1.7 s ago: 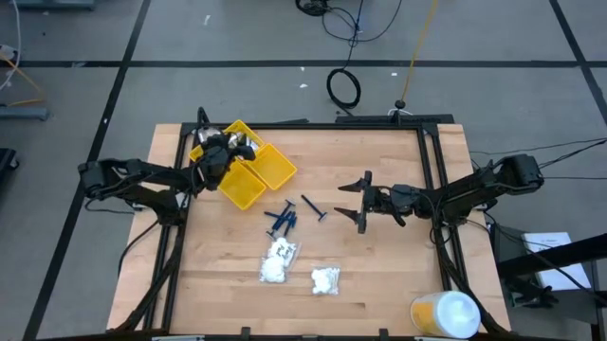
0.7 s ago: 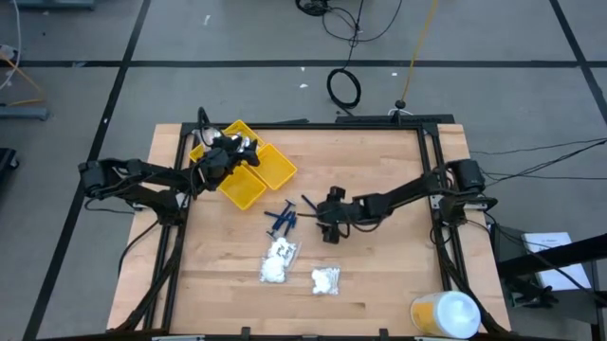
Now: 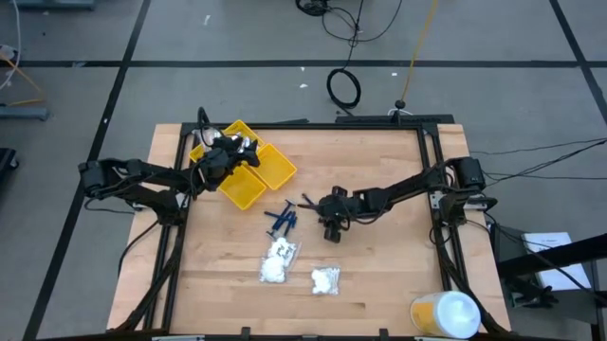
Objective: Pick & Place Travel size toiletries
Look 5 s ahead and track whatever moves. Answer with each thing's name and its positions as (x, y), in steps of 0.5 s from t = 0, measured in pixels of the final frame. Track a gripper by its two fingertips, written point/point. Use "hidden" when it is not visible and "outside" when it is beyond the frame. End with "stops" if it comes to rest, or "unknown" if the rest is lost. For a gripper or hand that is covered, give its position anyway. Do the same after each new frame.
blue disposable razor: (314, 207) (317, 203) (319, 201) (317, 203) (313, 196) (310, 184) (316, 185) (322, 187) (321, 184) (305, 172) (283, 158)
robot's left gripper: (244, 138)/(257, 141) (244, 138)/(257, 141) (245, 139)/(258, 142) (246, 139)/(258, 142) (246, 139)/(258, 142) (275, 158)/(280, 171) (299, 176)/(300, 194) (327, 179)/(328, 197) (330, 186)/(330, 188) (318, 168)/(319, 169) (280, 152)/(281, 152)
robot's right gripper: (322, 220)/(324, 213) (323, 217)/(323, 216) (317, 206)/(319, 197) (327, 212)/(329, 203) (326, 208)/(326, 207) (316, 184)/(316, 183) (327, 181)/(328, 180) (326, 191)/(327, 189) (326, 193)/(326, 190) (325, 198)/(328, 188) (325, 199)/(328, 187)

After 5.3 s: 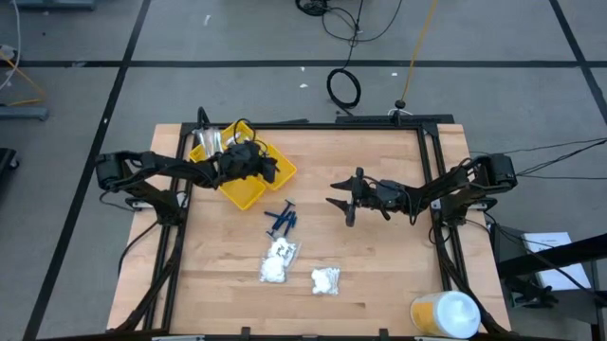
blue disposable razor: (280, 218) (280, 218) (280, 218) (280, 218) (280, 218) (276, 216) (272, 221) (287, 219) (295, 214) (298, 209) (300, 211)
blue disposable razor: (282, 214) (282, 214) (282, 214) (282, 214) (282, 214) (280, 215) (278, 217) (268, 220) stops
robot's left gripper: (275, 159)/(277, 160) (274, 164)/(279, 168) (272, 157)/(282, 166) (274, 154)/(284, 164) stops
robot's right gripper: (325, 198)/(328, 186) (325, 198)/(328, 186) (326, 198)/(328, 186) (313, 210)/(315, 197) (289, 224)/(291, 212) (285, 229)/(286, 218) (287, 225)/(287, 224) (290, 224)/(290, 224) (293, 218)/(293, 217) (302, 212)/(304, 201) (307, 217)/(307, 210)

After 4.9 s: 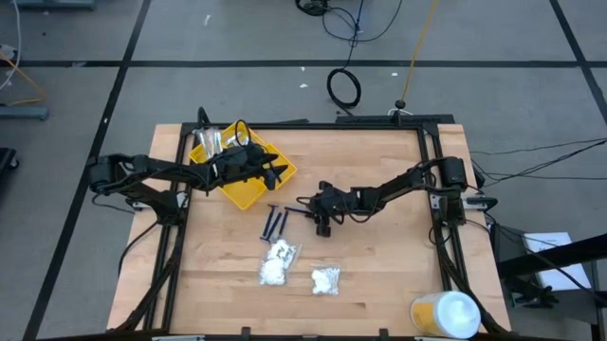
blue disposable razor: (300, 211) (301, 211) (303, 209) (317, 198) (325, 192) (325, 192) (325, 193) (325, 193) (318, 188) (287, 165) (275, 170)
robot's left gripper: (279, 157)/(287, 166) (279, 157)/(287, 166) (279, 157)/(287, 166) (283, 161)/(290, 173) (294, 171)/(297, 188) (316, 180)/(317, 198) (331, 189)/(330, 207) (330, 192)/(330, 200) (327, 185)/(328, 187) (297, 158)/(297, 159) (276, 160)/(276, 161)
robot's right gripper: (305, 217)/(305, 209) (314, 215)/(314, 214) (307, 212)/(307, 210) (322, 194)/(323, 192) (326, 192)/(326, 191) (325, 194)/(325, 193) (325, 196)/(325, 194) (325, 196)/(325, 195) (325, 198)/(326, 189) stops

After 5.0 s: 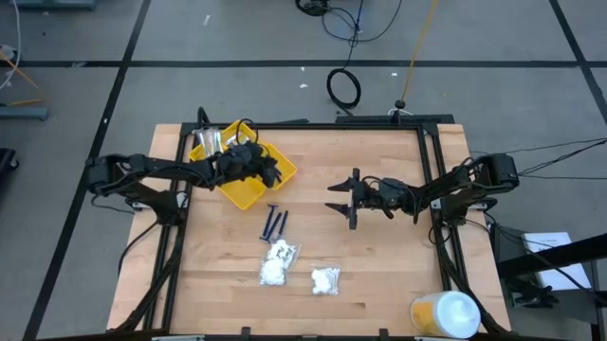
blue disposable razor: (283, 225) (283, 225) (283, 225) (283, 225) (283, 225) (283, 225) (284, 226) (294, 235) (295, 236) (296, 228) (315, 211)
robot's right gripper: (324, 203)/(326, 189) (324, 203)/(326, 190) (324, 203)/(326, 190) (324, 203)/(326, 190) (324, 204)/(325, 190) (291, 225)/(289, 212) (287, 233)/(284, 220) (314, 241)/(312, 231) (317, 238)/(315, 230) (317, 233)/(317, 232) (322, 203)/(322, 202)

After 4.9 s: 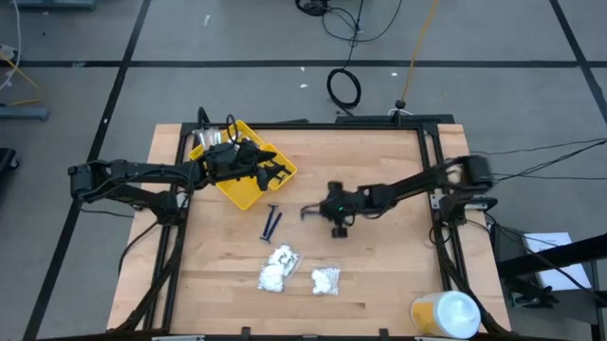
blue disposable razor: (313, 213) (322, 205) (330, 196) (339, 188) (329, 192) (328, 197) (330, 199) (331, 199) (320, 182) (281, 164) (277, 165)
robot's left gripper: (277, 154)/(285, 166) (283, 163)/(290, 176) (318, 172)/(321, 191) (339, 183)/(341, 203) (339, 183)/(341, 204) (339, 183)/(341, 204) (339, 185)/(339, 206) (339, 198)/(339, 200) (333, 188)/(333, 189) (287, 157)/(288, 158) (274, 157)/(277, 160)
robot's right gripper: (319, 214)/(319, 213) (337, 191)/(337, 189) (341, 189)/(341, 188) (340, 191)/(340, 189) (326, 197)/(326, 196) (329, 198)/(329, 196) (331, 201)/(331, 199) (330, 202)/(330, 200) (329, 195)/(331, 184) stops

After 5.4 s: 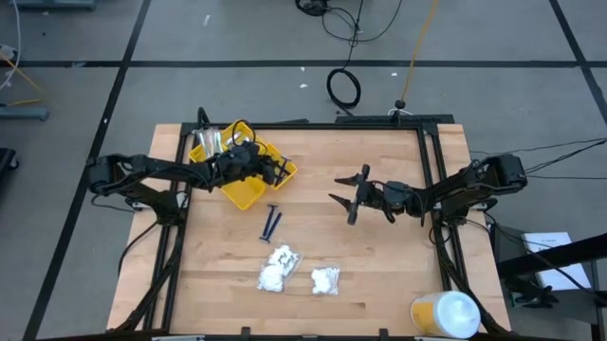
blue disposable razor: (268, 220) (268, 220) (268, 220) (269, 220) (271, 219) (278, 215) (301, 205) (324, 188) (326, 189) (324, 191) (322, 193)
blue disposable razor: (271, 228) (271, 228) (271, 228) (271, 225) (274, 229) (284, 227) (307, 213) (321, 195) (322, 195) (319, 196) (317, 197)
robot's left gripper: (271, 157)/(278, 162) (285, 155)/(291, 165) (294, 168)/(296, 182) (295, 170)/(296, 186) (295, 172)/(296, 187) (295, 172)/(296, 188) (294, 172)/(296, 187) (294, 172)/(296, 187) (310, 181)/(310, 199) (327, 186)/(327, 204) (326, 194)/(326, 196)
robot's right gripper: (328, 193)/(332, 181) (313, 205)/(315, 191) (276, 232)/(274, 220) (280, 222)/(278, 211) (293, 230)/(291, 221) (299, 233)/(299, 232) (325, 214)/(325, 213) (330, 194)/(330, 193) (329, 195)/(329, 194) (323, 201)/(323, 200) (323, 201)/(323, 199)

